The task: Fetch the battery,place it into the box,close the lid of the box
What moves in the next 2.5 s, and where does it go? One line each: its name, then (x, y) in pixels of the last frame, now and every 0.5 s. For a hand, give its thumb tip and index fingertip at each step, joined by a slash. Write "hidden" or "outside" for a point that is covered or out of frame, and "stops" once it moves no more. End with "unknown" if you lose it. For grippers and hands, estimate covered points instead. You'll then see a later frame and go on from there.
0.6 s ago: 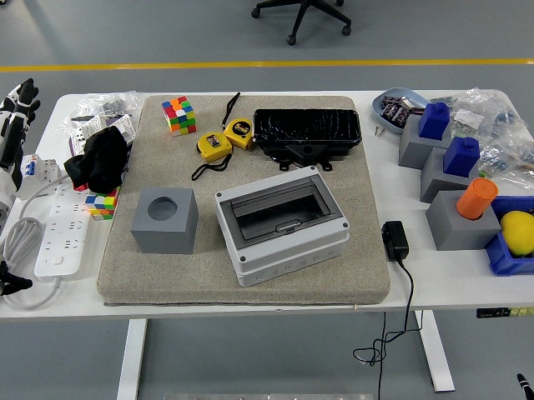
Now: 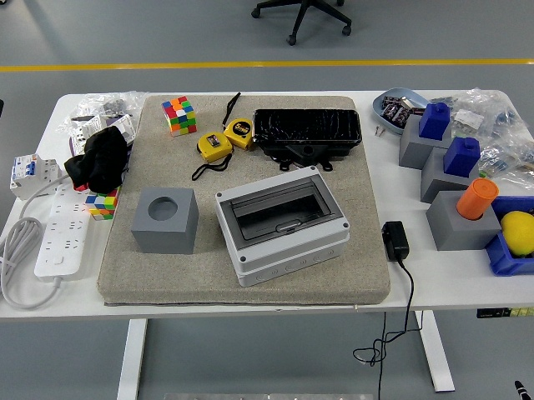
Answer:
left hand: outside (11, 295)/(0, 104) (17, 288)/(0, 93) (19, 286)/(0, 89) (21, 285)/(3, 83) (22, 284)/(7, 79)

